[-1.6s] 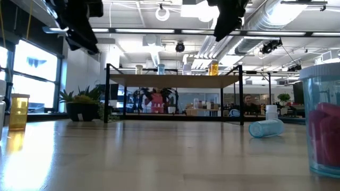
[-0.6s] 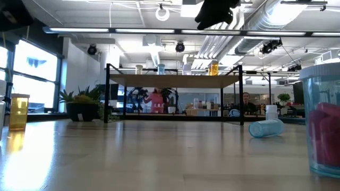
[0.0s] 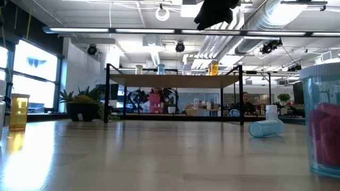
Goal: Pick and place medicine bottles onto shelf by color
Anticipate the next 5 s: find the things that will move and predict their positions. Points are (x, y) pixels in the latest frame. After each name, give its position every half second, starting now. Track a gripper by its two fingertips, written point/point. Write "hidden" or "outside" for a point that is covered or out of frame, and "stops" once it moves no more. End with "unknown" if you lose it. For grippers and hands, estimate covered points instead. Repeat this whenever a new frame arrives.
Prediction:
pale yellow medicine bottle: hidden hidden hidden hidden hidden hidden hidden (57, 31) (82, 34) (113, 38) (133, 50)
robot's left gripper: outside outside outside outside outside outside outside (57, 34)/(46, 28) (112, 35)/(110, 34) (128, 31)/(128, 30) (136, 43)/(137, 42)

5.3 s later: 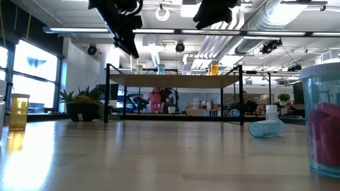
robot's left gripper: (135, 57)/(137, 56) (136, 63)/(138, 62) (136, 64)/(137, 64) (136, 64)/(137, 64) (136, 65)/(138, 64) (137, 55)/(140, 54) (130, 40)/(132, 37) (122, 40)/(125, 36) (127, 41)/(127, 35) (129, 34)/(125, 24) (127, 34)/(122, 24)
robot's right gripper: (195, 22)/(198, 29) (195, 22)/(198, 29) (195, 22)/(198, 29) (195, 22)/(198, 29) (195, 22)/(198, 29) (196, 17)/(199, 24) (208, 3)/(211, 8) (230, 11)/(234, 15) (247, 37)/(252, 38) (262, 55)/(269, 56) (263, 60)/(275, 61)

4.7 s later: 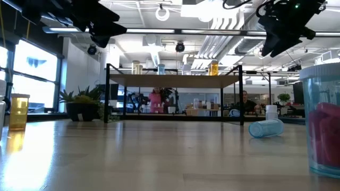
pale purple medicine bottle: (271, 116) (271, 116) (271, 116) (271, 116) (271, 116) (271, 116) (272, 116) (270, 100) (268, 79) (265, 59) (250, 39)
robot's left gripper: (128, 33)/(123, 24) (127, 34)/(122, 24) (125, 34)/(118, 24) (124, 34)/(117, 24) (123, 37)/(116, 28) (123, 38)/(115, 29) (123, 38)/(116, 29) (124, 40)/(118, 31) (124, 40)/(118, 31) (123, 42)/(117, 33) (123, 43)/(117, 34)
robot's right gripper: (263, 56)/(271, 57) (265, 64)/(278, 65) (268, 82)/(281, 83) (264, 82)/(278, 83) (265, 93)/(280, 93) (264, 100)/(278, 100) (266, 109)/(279, 110) (269, 109)/(276, 109) (269, 88)/(276, 89) (261, 53)/(267, 55) (247, 31)/(253, 33)

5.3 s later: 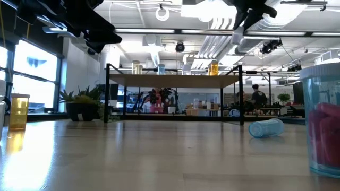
pale purple medicine bottle: (237, 35) (213, 37) (194, 47) (188, 63) (189, 67) stops
robot's left gripper: (123, 43)/(117, 34) (123, 43)/(117, 34) (123, 43)/(117, 34) (123, 43)/(117, 34) (122, 43)/(117, 35) (123, 43)/(117, 35) (122, 45)/(116, 37) (117, 53)/(112, 44) (114, 57)/(110, 47) (116, 58)/(112, 50) (131, 40)/(129, 29)
robot's right gripper: (234, 30)/(239, 32) (210, 32)/(214, 34) (190, 42)/(195, 44) (186, 60)/(190, 61) (186, 65)/(190, 66) (187, 66)/(192, 67) (185, 60)/(192, 63) (193, 34)/(198, 37) (221, 31)/(225, 36) (248, 51)/(251, 56) (257, 63)/(259, 67)

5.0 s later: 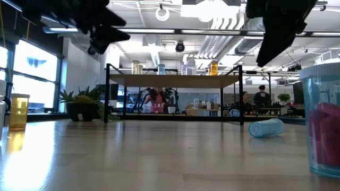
robot's left gripper: (131, 40)/(129, 29) (169, 32)/(167, 22) (195, 18)/(188, 1) (238, 38)/(235, 22) (271, 62)/(275, 53) (297, 88)/(306, 87) (303, 76)/(315, 69) (314, 90)/(331, 87) (314, 92)/(330, 88) (332, 110)/outside (334, 109)/outside
robot's right gripper: (257, 63)/(259, 67) (243, 43)/(249, 46) (245, 26)/(252, 31) stops

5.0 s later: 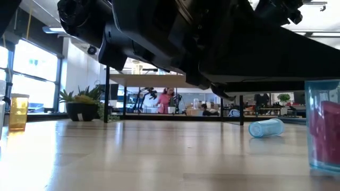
blue bottle with pink pills: (330, 118) (306, 62) (250, 25) (184, 31) (163, 44) (161, 55) (164, 66) (161, 68) stops
robot's left gripper: (334, 109)/outside (314, 66)/(320, 58) (261, 17)/(263, 10) (178, 24)/(180, 22) (161, 38)/(164, 37) (160, 44)/(162, 43) (165, 57)/(168, 56) (161, 60)/(165, 60) stops

